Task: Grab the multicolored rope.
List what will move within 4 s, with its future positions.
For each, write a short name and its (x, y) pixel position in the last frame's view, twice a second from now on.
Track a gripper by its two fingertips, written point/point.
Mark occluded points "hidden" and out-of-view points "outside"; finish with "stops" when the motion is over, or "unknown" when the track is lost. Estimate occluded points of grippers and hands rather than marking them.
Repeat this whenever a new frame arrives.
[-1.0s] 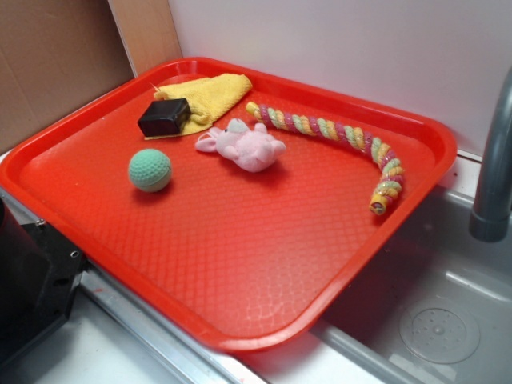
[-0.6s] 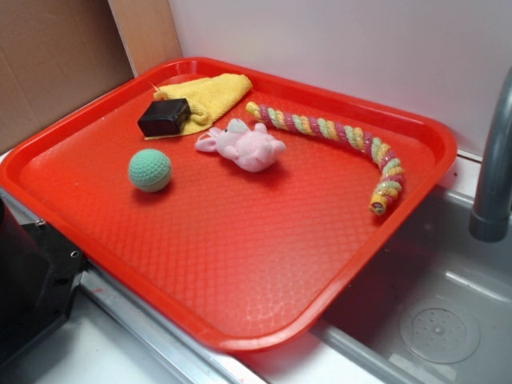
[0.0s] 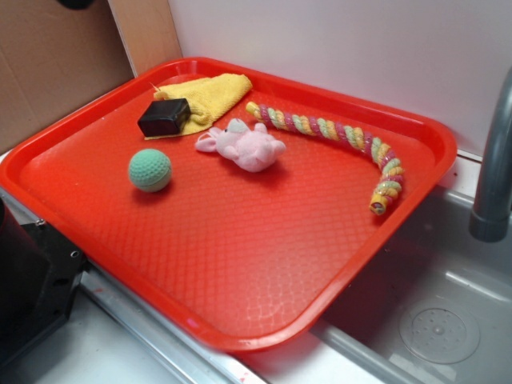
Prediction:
multicolored twisted rope: (346, 137) (346, 137) (346, 137) (346, 137) (346, 137) (346, 136) (317, 112) (280, 82) (221, 50)
pink plush bunny: (244, 147) (244, 147) (244, 147) (244, 147) (238, 146) (230, 152) stops
robot's right gripper: outside outside/(175, 19) (242, 29)/(243, 59) (283, 67)/(274, 98) (292, 110)/(282, 141) (298, 117)/(292, 137) (283, 118)/(280, 133) (234, 74)/(244, 85) (161, 24)/(182, 29)

